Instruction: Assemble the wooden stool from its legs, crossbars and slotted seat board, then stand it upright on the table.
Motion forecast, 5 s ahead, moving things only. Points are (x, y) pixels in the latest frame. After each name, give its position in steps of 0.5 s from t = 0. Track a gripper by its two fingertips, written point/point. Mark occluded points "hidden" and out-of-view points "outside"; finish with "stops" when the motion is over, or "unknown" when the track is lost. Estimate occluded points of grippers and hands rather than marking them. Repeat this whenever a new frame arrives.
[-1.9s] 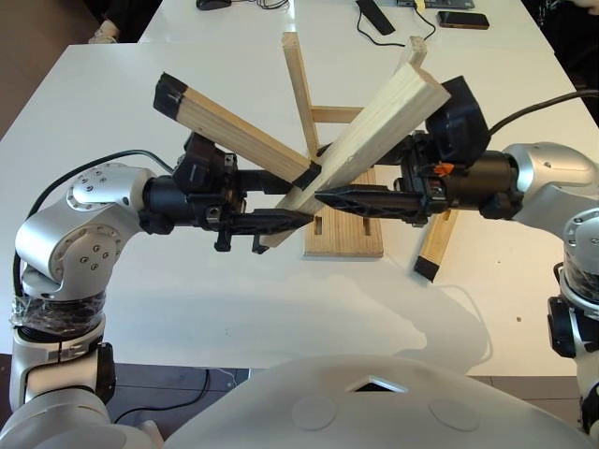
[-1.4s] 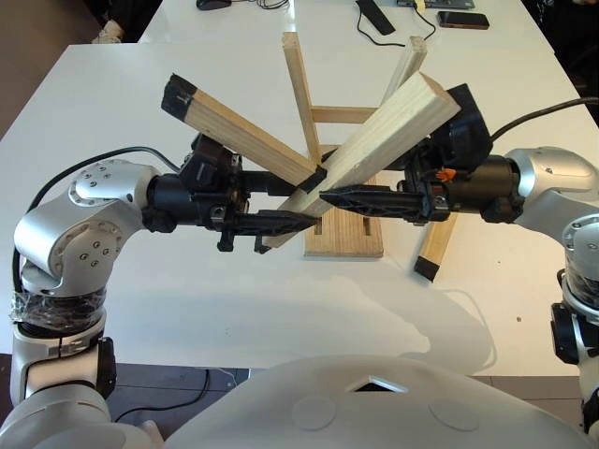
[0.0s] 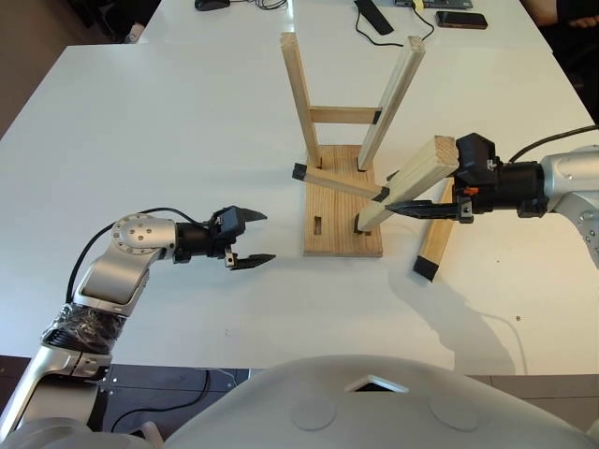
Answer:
wooden stool seat with two legs: (344, 164) (350, 161) (358, 155) (361, 162) (362, 166) (362, 166) (362, 166) (362, 166) (362, 166) (356, 167) (347, 168)
wooden leg with crossbar: (393, 182) (404, 185) (401, 181) (397, 197) (397, 206) (397, 206) (397, 206) (397, 206) (397, 206) (394, 205) (391, 205)
slotted wooden leg: (441, 224) (441, 224) (441, 224) (441, 224) (441, 224) (441, 224) (446, 222) (453, 219) (460, 217) (472, 195) (485, 168)
left gripper: (276, 255)/(268, 217) (276, 253)/(267, 215) (277, 253)/(268, 215) (279, 258)/(270, 220) (280, 267)/(268, 230) (280, 272)/(265, 236) (280, 271)/(264, 235) (279, 268)/(263, 232) (279, 264)/(262, 229) (268, 221)/(245, 187) (255, 169)/(224, 136)
right gripper: (385, 207)/(387, 178) (397, 209)/(399, 181) (397, 202)/(398, 175) (398, 229)/(400, 200) (409, 256)/(420, 230) (445, 260)/(460, 237) (456, 251)/(473, 227) (461, 239)/(477, 214) (465, 227)/(482, 201) (478, 208)/(499, 185) (493, 188)/(518, 169)

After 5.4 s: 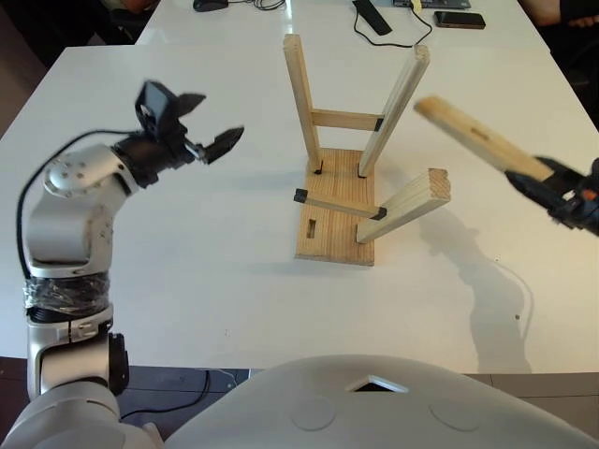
wooden stool seat with two legs: (341, 168) (269, 199) stops
wooden leg with crossbar: (388, 205) (340, 223) stops
slotted wooden leg: (496, 147) (445, 95) hidden hidden (384, 30) (381, 54) (379, 60) (352, 75) (324, 90) (259, 113) (168, 140)
left gripper: (244, 126)/(207, 95) (327, 96)/(296, 44) (336, 18)/(310, 12) (353, 23)/(316, 12) (370, 29)/(323, 11) (363, 34)/(320, 14) (368, 25)/(314, 3) (367, 62)/(334, 34) (365, 99)/(354, 66) (314, 140)/(312, 102) (229, 183)/(228, 140)
right gripper: (504, 171)/(533, 156) (478, 93)/(494, 65) outside outside (446, 54)/(438, 34) (430, 113)/(427, 83) (426, 123)/(425, 92) (424, 139)/(420, 106) (423, 155)/(415, 120) (440, 168)/(437, 137) (470, 178)/(477, 155)

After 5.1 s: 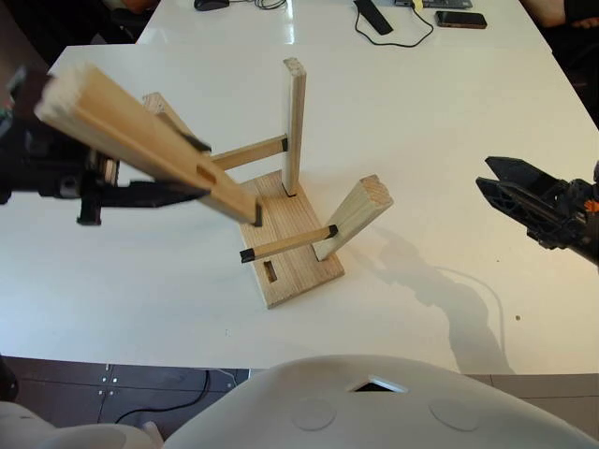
wooden stool seat with two legs: (269, 199) (269, 199) (269, 199) (267, 201) (268, 205) (269, 188) (272, 178) (276, 172) (281, 165) (284, 164) (287, 160)
wooden leg with crossbar: (340, 223) (340, 223) (340, 223) (334, 228) (333, 228) (328, 204) (333, 192) (340, 183) (348, 175) stops
slotted wooden leg: (150, 145) (190, 224) (198, 240) (202, 243) (210, 243) (219, 225) (228, 213) (236, 204) (244, 195) (251, 196) (255, 191)
left gripper: (212, 192)/(212, 148) (225, 249)/(225, 217) (234, 264)/(232, 231) (236, 265)/(232, 234) (242, 263)/(236, 234) (249, 244)/(240, 216) (256, 232)/(247, 205) (264, 223)/(255, 196) (272, 213)/(263, 188) (278, 214)/(269, 189) (281, 210)/(273, 185)
right gripper: (475, 180)/(485, 159) (467, 192)/(478, 170) (457, 205)/(470, 184) (450, 210)/(465, 188) (443, 214)/(460, 192) (438, 213)/(455, 189) (393, 205)/(411, 181) (337, 196)/(357, 173) (282, 187)/(303, 164) (291, 96)/(318, 71) (321, 88)/(345, 74)

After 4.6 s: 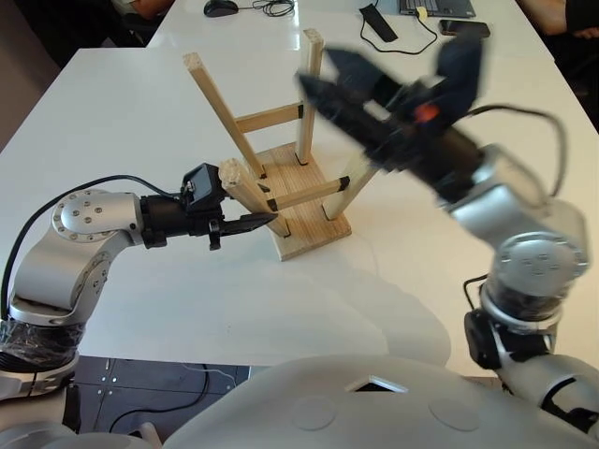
wooden stool seat with two legs: (285, 164) (288, 159) (291, 153) (294, 150) (294, 149) (295, 151) (293, 152) (291, 153) (291, 153) (293, 153) (293, 158)
wooden leg with crossbar: (347, 174) (350, 171) (353, 167) (355, 161) (355, 161) (357, 163) (354, 164) (353, 165) (353, 165) (355, 166) (364, 164)
slotted wooden leg: (252, 196) (256, 190) (260, 184) (264, 179) (264, 178) (265, 181) (263, 184) (262, 186) (262, 186) (264, 186) (281, 192)
left gripper: (279, 215)/(271, 190) (281, 209)/(274, 184) (284, 203)/(277, 178) (288, 198)/(281, 173) (287, 197)/(280, 172) (274, 202)/(266, 174) (248, 209)/(238, 176) (220, 128)/(202, 106) (241, 0)/(214, 0) (309, 41)/(293, 37) (330, 94)/(322, 85)
right gripper: (297, 74)/(325, 48) (327, 91)/(349, 80) (357, 108)/(374, 113) (371, 117)/(397, 111) (368, 119)/(392, 115) (375, 136)/(400, 131) (380, 158)/(406, 150) (385, 168)/(411, 160) (385, 166)/(411, 158) (376, 171)/(402, 160) (371, 187)/(395, 173)

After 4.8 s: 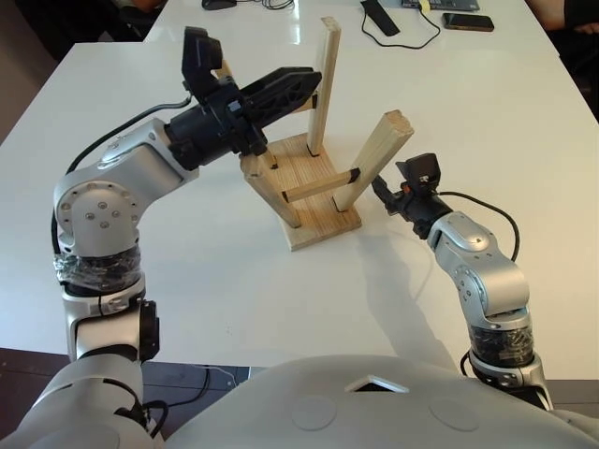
wooden stool seat with two legs: (296, 152) (288, 168) (280, 183) (272, 194) (263, 192) (277, 198) (318, 214) (312, 214) (314, 207) (317, 184) (323, 193)
wooden leg with crossbar: (359, 165) (371, 164) (383, 163) (390, 164) (373, 169) (384, 167) (408, 154) (403, 154) (402, 150) (397, 134) (386, 150)
slotted wooden leg: (269, 185) (301, 203) (333, 221) (351, 235) (316, 236) (348, 238) (433, 235) (425, 234) (424, 220) (427, 152) (402, 138)
left gripper: (322, 75)/(314, 68) (341, 122)/(334, 111) (360, 168)/(354, 154) (344, 202)/(339, 187) (188, 184)/(183, 180) (239, 213)/(235, 202) (260, 245)/(256, 236) (258, 241)/(254, 233) (250, 249)/(247, 242) (256, 239)/(253, 231) (247, 202)/(244, 195)
right gripper: (372, 175)/(396, 163) (371, 205)/(393, 189) (371, 235)/(390, 216) (373, 259)/(391, 239) (387, 261)/(408, 244) (379, 263)/(399, 244) (412, 249)/(431, 229) (405, 246)/(420, 217) (415, 260)/(435, 240) (413, 247)/(435, 228) (427, 222)/(451, 198)

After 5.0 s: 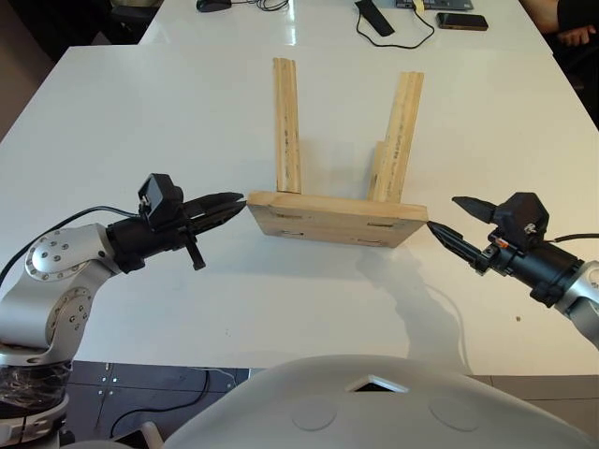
wooden stool seat with two legs: (323, 193) (310, 197) (311, 198) (319, 198) (327, 196) (324, 203) (320, 213) (321, 219) (326, 219) (328, 202) (338, 64)
wooden leg with crossbar: (386, 150) (379, 157) (381, 157) (390, 156) (396, 155) (390, 158) (383, 162) (385, 167) (392, 172) (396, 174) (408, 117)
slotted wooden leg: (402, 138) (393, 151) (395, 151) (404, 151) (411, 151) (405, 151) (398, 155) (401, 161) (408, 163) (399, 141) (398, 28)
left gripper: (247, 202)/(244, 195) (249, 232)/(246, 224) (245, 229)/(243, 218) (263, 244)/(261, 226) (269, 241)/(266, 219) (271, 244)/(266, 222) (271, 257)/(266, 237) (271, 261)/(265, 243) (267, 262)/(262, 244) (241, 253)/(239, 237) (240, 103)/(234, 131)
right gripper: (427, 222)/(451, 198) (403, 253)/(423, 226) (406, 265)/(422, 237) (384, 274)/(402, 241) (386, 277)/(404, 243) (386, 279)/(404, 244) (386, 277)/(404, 248) (390, 278)/(406, 256) (397, 281)/(409, 262) (408, 277)/(416, 259) (462, 84)/(454, 110)

